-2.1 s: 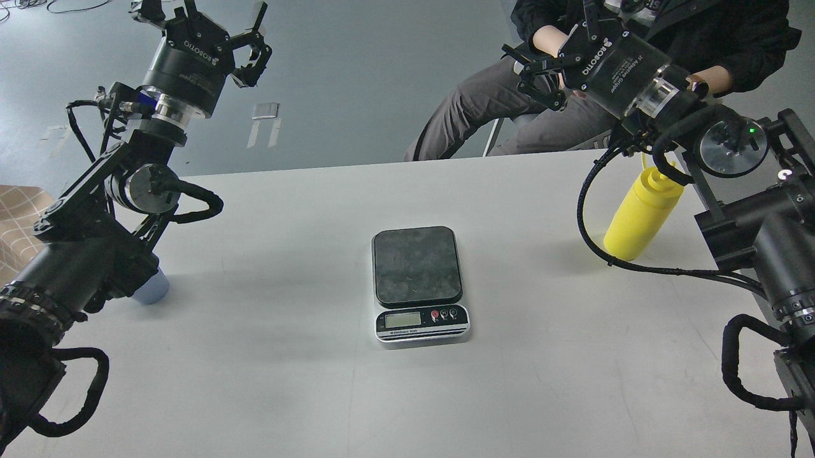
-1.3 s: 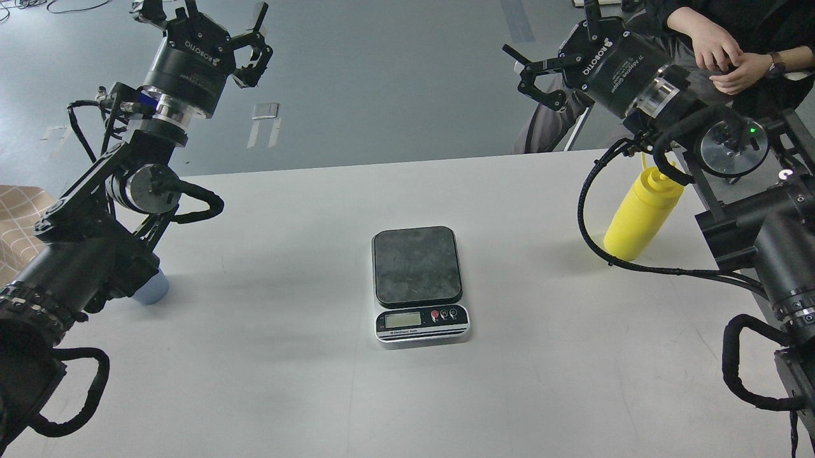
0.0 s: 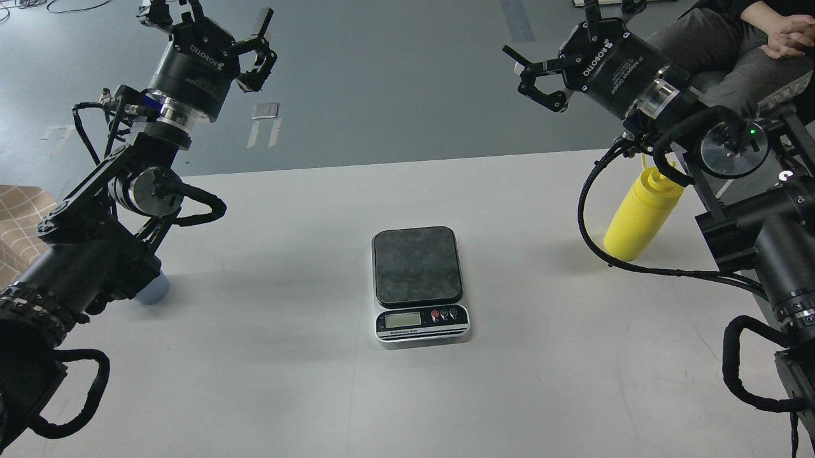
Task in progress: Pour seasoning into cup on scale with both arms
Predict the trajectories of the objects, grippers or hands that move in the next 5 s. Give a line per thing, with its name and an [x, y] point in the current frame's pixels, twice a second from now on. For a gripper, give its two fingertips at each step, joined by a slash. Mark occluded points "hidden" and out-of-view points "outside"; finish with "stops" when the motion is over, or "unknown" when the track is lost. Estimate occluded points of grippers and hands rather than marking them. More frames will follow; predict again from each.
robot's left gripper: outside/[259, 5] outside/[258, 4] outside/[259, 8] outside/[258, 38] [226, 80]/[193, 83] [138, 161]/[86, 136] [108, 211]/[56, 196] [117, 234]/[71, 225] [104, 239]/[66, 234] [114, 245]/[89, 243] [98, 244]/[98, 244]

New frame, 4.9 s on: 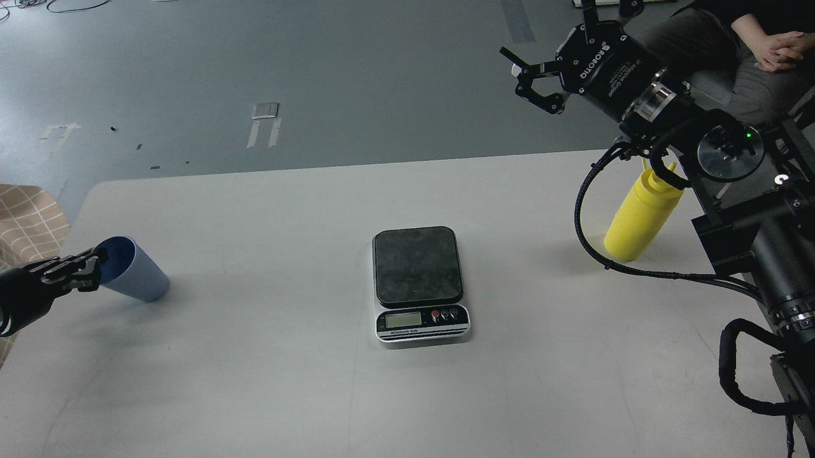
blue ribbed cup: [130, 270] [176, 181] [318, 147] [392, 199] [412, 230] [419, 229] [422, 226] [420, 228] stops
robot's left gripper: [100, 247]/[100, 247] [118, 157]/[118, 157] [290, 109]/[290, 109] [386, 161]/[386, 161] [410, 198]/[410, 198] [414, 195]/[414, 195] [418, 191]/[418, 191] [416, 194]/[416, 194] [414, 200]/[414, 200] [419, 203]/[410, 194] [428, 196]/[400, 173]

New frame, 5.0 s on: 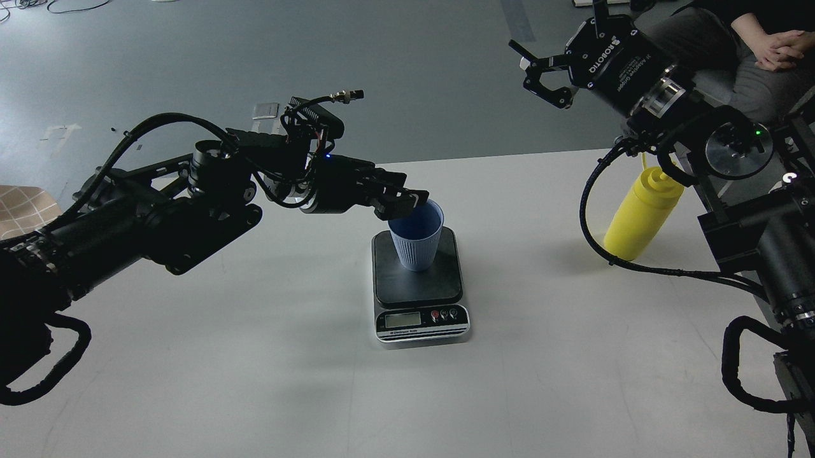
robot's left gripper: [427, 199]/[400, 175] [432, 117]/[397, 113] outside/[286, 26] [148, 69]/[202, 106] [141, 71]/[197, 107] [144, 70]/[200, 106] stops
robot's right gripper: outside/[514, 35] outside/[514, 34] outside/[514, 35] outside/[515, 32] outside/[638, 15] outside/[744, 173] [765, 224]/[696, 241] [741, 210]/[676, 223] [695, 213]/[638, 224] [690, 206]/[634, 215] [684, 191]/[630, 199]

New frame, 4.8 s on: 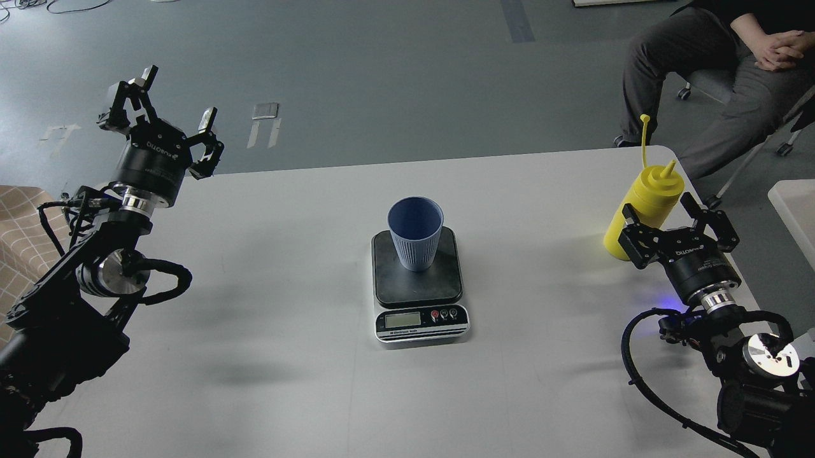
yellow squeeze bottle: [643, 211] [643, 211] [645, 210] [642, 145] [601, 81] [527, 78] [461, 104] [442, 105] [471, 90] [560, 102] [637, 129]
robot's right gripper: [685, 196]/[631, 205] [676, 186]/[627, 194] [653, 191]/[637, 194] [658, 132]/[643, 138] [572, 66]/[569, 81] [499, 79]/[509, 86] [431, 125]/[444, 125] [421, 134]/[421, 134] [440, 98]/[440, 98] [550, 60]/[550, 60] [634, 110]/[634, 110]

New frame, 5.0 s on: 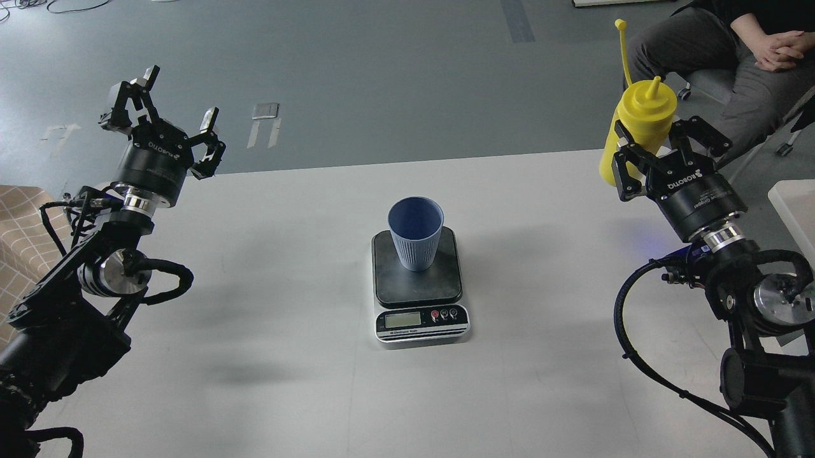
yellow squeeze bottle: [638, 131] [642, 186] [644, 221] [643, 231] [638, 237] [632, 245] stops
robot's left gripper: [150, 69]/[205, 106] [149, 71]/[204, 108] [150, 71]/[205, 108] [149, 70]/[204, 107] [148, 69]/[204, 106] [149, 69]/[205, 106] [149, 69]/[205, 106] [151, 53]/[208, 91] outside/[228, 5] outside unknown
robot's right gripper: [636, 112]/[636, 112] [659, 173]/[659, 173] [649, 205]/[649, 205] [646, 213]/[646, 213] [677, 216]/[623, 225] [681, 222]/[623, 236] [682, 186]/[615, 212] [731, 87]/[654, 145] outside/[636, 6] outside/[524, 24] unknown

